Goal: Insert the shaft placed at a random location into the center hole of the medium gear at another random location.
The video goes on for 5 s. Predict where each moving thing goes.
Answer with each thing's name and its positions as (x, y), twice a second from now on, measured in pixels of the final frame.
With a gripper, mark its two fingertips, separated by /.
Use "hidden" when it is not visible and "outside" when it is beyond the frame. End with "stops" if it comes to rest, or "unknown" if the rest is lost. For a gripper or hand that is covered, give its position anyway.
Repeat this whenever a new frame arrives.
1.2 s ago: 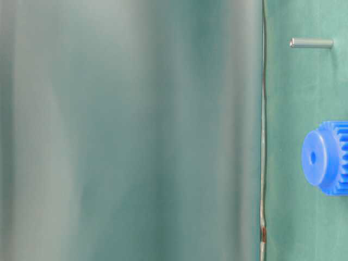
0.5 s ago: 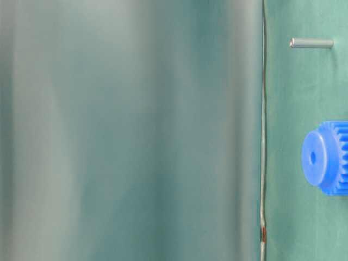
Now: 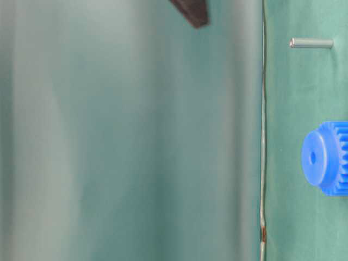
silver metal shaft: (312, 43) (312, 43) (311, 43) (308, 44) (272, 49) (252, 74) (260, 109) (272, 140) (282, 161) (281, 162) (260, 157)
black robot gripper: (203, 26)/(194, 21) (280, 45)/(266, 41) (308, 47)/(293, 43) (298, 47)/(293, 45) (262, 51)/(258, 49) (241, 75)/(238, 73) (248, 111)/(245, 108) (260, 142)/(256, 140) (270, 164)/(266, 161) (270, 166)/(266, 163) (248, 160)/(245, 158)

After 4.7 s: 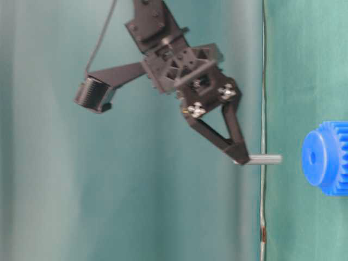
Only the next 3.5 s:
silver metal shaft: (258, 159) (263, 155) (288, 156) (286, 157) (280, 160) (298, 158) (308, 159) (318, 160)
black robot gripper: (245, 163)/(242, 160) (251, 158)/(247, 156) (277, 160)/(273, 158) (274, 161)/(270, 158) (268, 163)/(264, 160) (287, 163)/(284, 160) (297, 163)/(293, 160) (307, 164)/(303, 161)

